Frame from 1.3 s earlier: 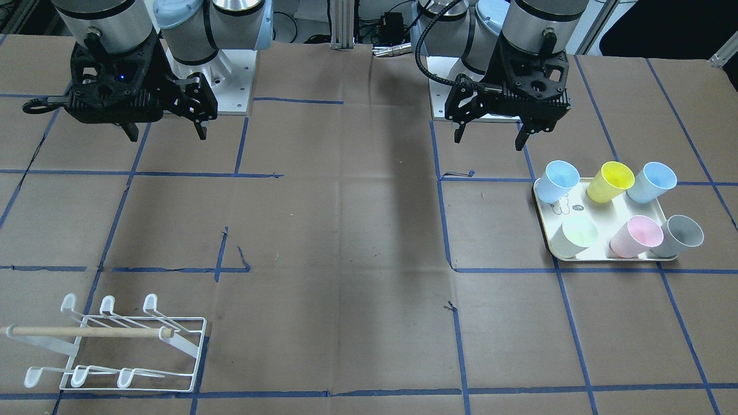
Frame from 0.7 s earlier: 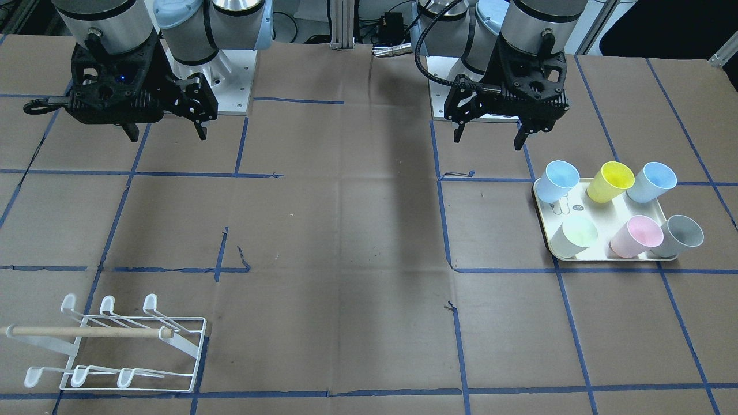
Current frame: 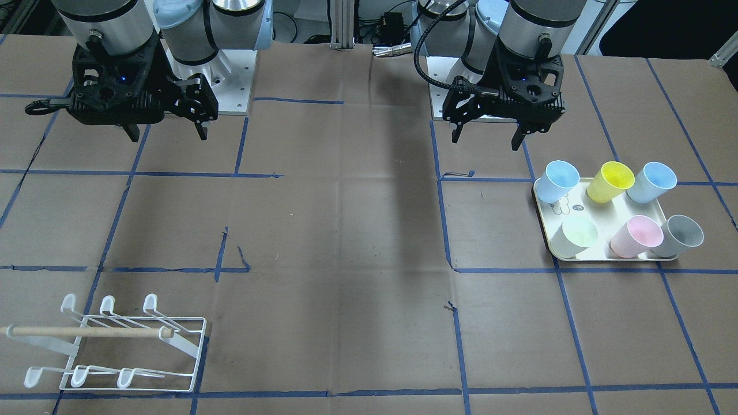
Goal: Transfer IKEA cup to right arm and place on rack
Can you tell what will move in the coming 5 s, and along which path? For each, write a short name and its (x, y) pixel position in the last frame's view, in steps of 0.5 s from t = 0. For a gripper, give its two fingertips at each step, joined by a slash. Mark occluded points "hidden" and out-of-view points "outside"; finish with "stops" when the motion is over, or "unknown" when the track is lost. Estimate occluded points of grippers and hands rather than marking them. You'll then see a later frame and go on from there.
white plastic cup: (574, 236) (574, 236) (574, 236) (574, 236) (574, 236) (574, 236) (575, 236) (576, 237) (581, 236) (611, 221) (605, 217)
robot's left gripper: (511, 148)/(457, 141) (530, 151)/(477, 147) (582, 163)/(534, 159) (610, 178)/(565, 176) (598, 205)/(556, 204) (587, 224)/(548, 223) (582, 229)/(544, 228) (575, 228)/(549, 228) (570, 227)/(568, 227) (589, 216)/(588, 216) (620, 188)/(619, 188)
robot's right gripper: (202, 135)/(141, 137) (203, 136)/(141, 138) (203, 136)/(141, 138) (203, 136)/(141, 138) (203, 136)/(141, 138) (203, 136)/(142, 138) (203, 137)/(142, 139) (203, 137)/(142, 139) (204, 137)/(142, 139) (203, 139)/(142, 140) (234, 174)/(182, 167)

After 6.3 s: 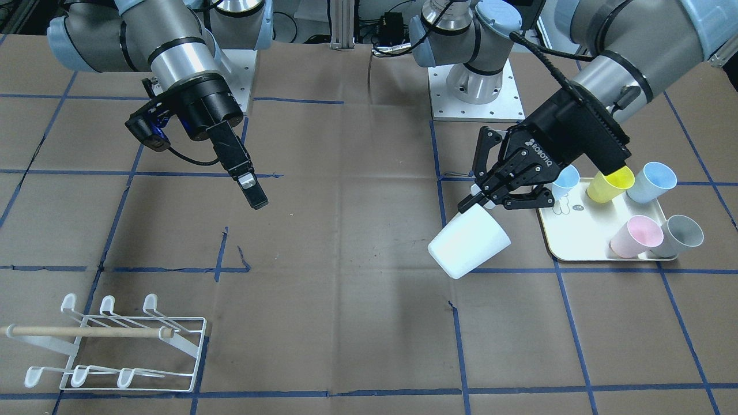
white plastic cup: (468, 243) (406, 223) (371, 212) (356, 208) (341, 204) stops
robot's left gripper: (461, 213)/(460, 212) (399, 199)/(398, 198) (364, 191)/(364, 190) (344, 181)/(343, 180) stops
robot's right gripper: (260, 205)/(263, 206) (278, 195)/(281, 199) (279, 199)/(283, 206) (285, 218)/(287, 219) (294, 216)/(294, 218) (311, 217)/(308, 219) (321, 219)/(316, 221) (338, 222)/(330, 223) stops

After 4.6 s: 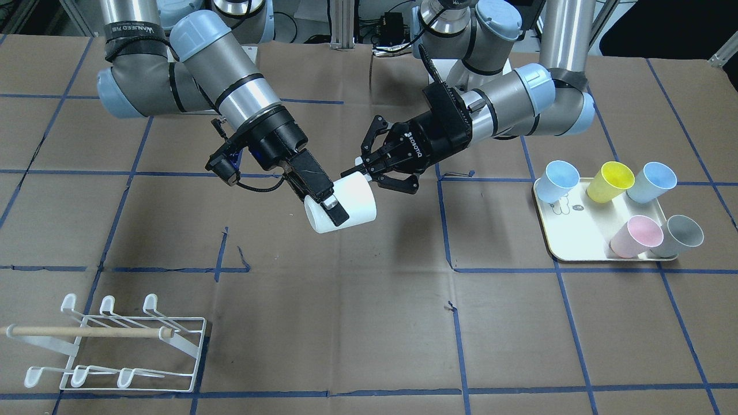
white plastic cup: (341, 204) (342, 203) (343, 203) (344, 202) (341, 203) (285, 230) (228, 257) (180, 289) (139, 327) (99, 364) (86, 384)
robot's left gripper: (342, 181)/(341, 180) (342, 181)/(342, 180) (342, 182)/(341, 180) (352, 196)/(340, 175) (375, 204)/(348, 159) (445, 216)/(412, 165) (494, 259)/(451, 213) (517, 293)/(466, 268) (508, 260)/(458, 251) (523, 188)/(471, 185) (526, 166)/(472, 163)
robot's right gripper: (342, 221)/(332, 221) (345, 223)/(336, 223) (347, 223)/(339, 224) (347, 224)/(340, 224) (348, 225)/(340, 225) (324, 236)/(316, 237) (251, 262)/(237, 271) (154, 310)/(114, 319) (88, 366)/(41, 369) (84, 404)/(35, 407) (106, 414)/outside

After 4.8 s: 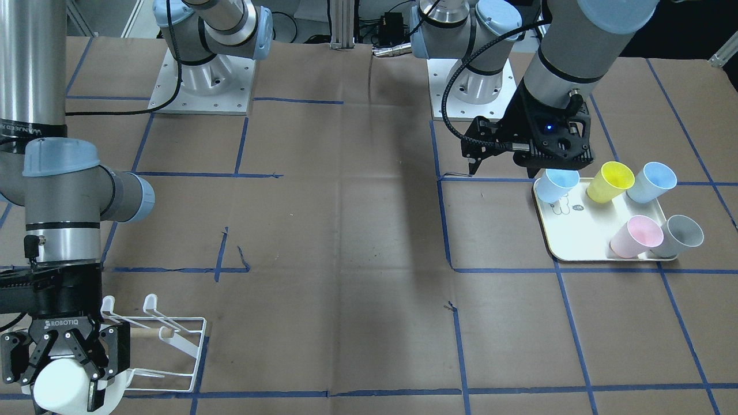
white plastic cup: (76, 385) (98, 383) (121, 381) (134, 380) (136, 378) stops
light blue plastic cup: (557, 181) (557, 181) (557, 181) (557, 181) (557, 181) (557, 181) (557, 181) (557, 181) (569, 185) (591, 192) (592, 220)
robot's left gripper: (527, 173)/(474, 170) (520, 161)/(467, 158) (530, 149)/(481, 147) (582, 139)/(538, 135) (598, 148)/(557, 145) (579, 167)/(541, 165) (563, 173)/(527, 171) (561, 173)/(529, 170) (552, 171)/(549, 171) (575, 182)/(574, 182) (609, 191)/(607, 191)
robot's right gripper: (94, 412)/outside (117, 413)/outside (126, 405)/(82, 407) (129, 401)/(65, 405) (138, 396)/(63, 408) (183, 360)/(122, 384) (248, 306)/(221, 332) (259, 264)/(259, 279) (263, 222)/(267, 237) (266, 225)/(270, 238) (268, 229)/(271, 240)

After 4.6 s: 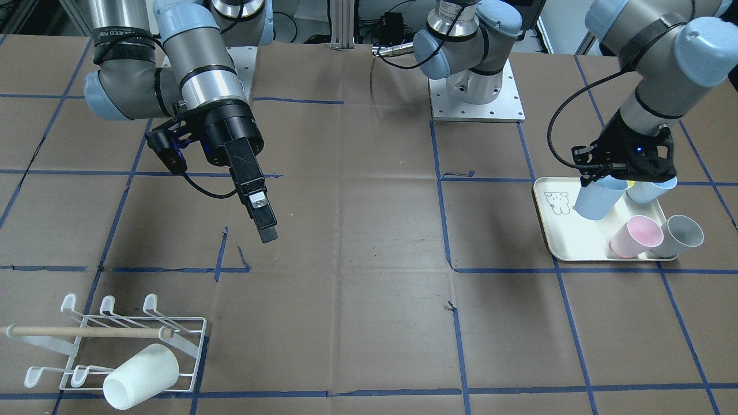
light blue plastic cup: (601, 196) (589, 230) (577, 264) (532, 279) (448, 271) (392, 264) (363, 256) (347, 251) (342, 249) (338, 246) (337, 246)
robot's left gripper: (583, 183)/(582, 183) (615, 200)/(613, 200) (588, 236)/(587, 235) (508, 261)/(507, 260) (422, 243)/(421, 242) (382, 238)/(381, 237) (351, 229)/(350, 228) (346, 228)/(345, 227) (343, 227)/(342, 225) (335, 222)/(334, 221) (334, 223)/(334, 221)
robot's right gripper: (267, 227)/(270, 239) (268, 229)/(272, 239) (272, 235)/(274, 241) (278, 241)/(278, 242) (289, 237)/(288, 239) (308, 231)/(305, 234) (307, 232)/(306, 234) (306, 236)/(306, 238) (320, 251)/(318, 250) (327, 266)/(325, 263) (328, 269)/(325, 265)

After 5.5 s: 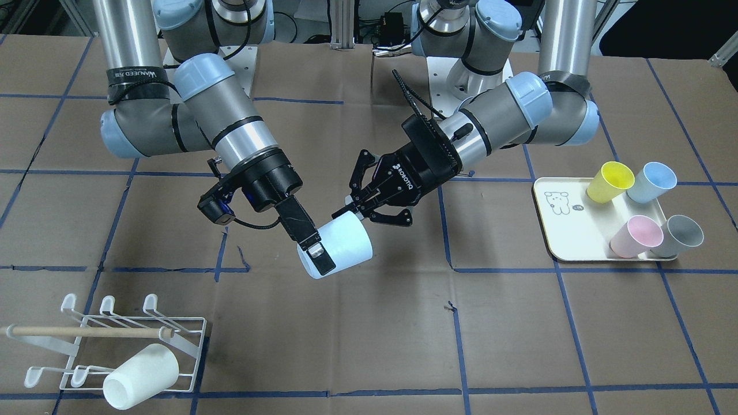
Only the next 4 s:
light blue plastic cup: (337, 246) (335, 245) (334, 242) (329, 242) (300, 254) (271, 267) (194, 292) (91, 323) (25, 367)
robot's left gripper: (335, 221)/(334, 220) (334, 221)/(334, 219) (337, 225)/(332, 217) (352, 238)/(326, 198) (381, 237)/(346, 187) (445, 235)/(402, 190) (498, 265)/(446, 238) (521, 242)/(466, 229) (535, 192)/(479, 185)
robot's right gripper: (329, 269)/(326, 266) (333, 273)/(330, 270) (334, 272)/(331, 270) (334, 273)/(331, 270) (332, 273)/(329, 271) (289, 293)/(284, 294) (228, 315)/(207, 322) (117, 347)/(75, 353) outside

